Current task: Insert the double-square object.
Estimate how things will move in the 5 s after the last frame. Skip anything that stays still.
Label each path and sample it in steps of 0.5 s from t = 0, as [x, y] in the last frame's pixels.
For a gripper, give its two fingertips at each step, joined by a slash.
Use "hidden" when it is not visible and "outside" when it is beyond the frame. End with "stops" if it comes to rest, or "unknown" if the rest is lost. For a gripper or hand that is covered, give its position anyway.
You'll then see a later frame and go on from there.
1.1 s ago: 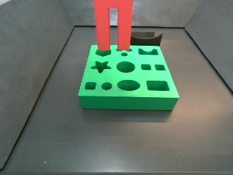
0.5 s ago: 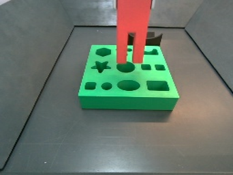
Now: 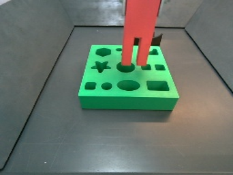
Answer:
red double-square peg: [139, 31] [145, 39] [152, 40] [155, 39] [155, 39] [156, 39] [161, 39] [165, 39] [163, 40] [159, 41] [155, 44]
gripper: [149, 14]/[132, 13] [158, 23]/[141, 23] [164, 25]/[147, 24] [166, 24]/[149, 24] [166, 24]/[149, 24] [166, 24]/[149, 24] [171, 24]/[154, 24] [177, 23]/[160, 23] [168, 23]/[152, 23] [172, 23]/[155, 24] [162, 29]/[146, 29]

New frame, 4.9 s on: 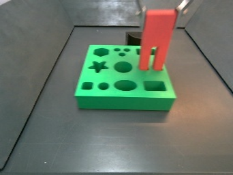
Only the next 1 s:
red double-square peg: [156, 42] [151, 50] [153, 57]
gripper: [165, 27]/[148, 28] [160, 34]/[145, 34] [162, 42]/[147, 42]

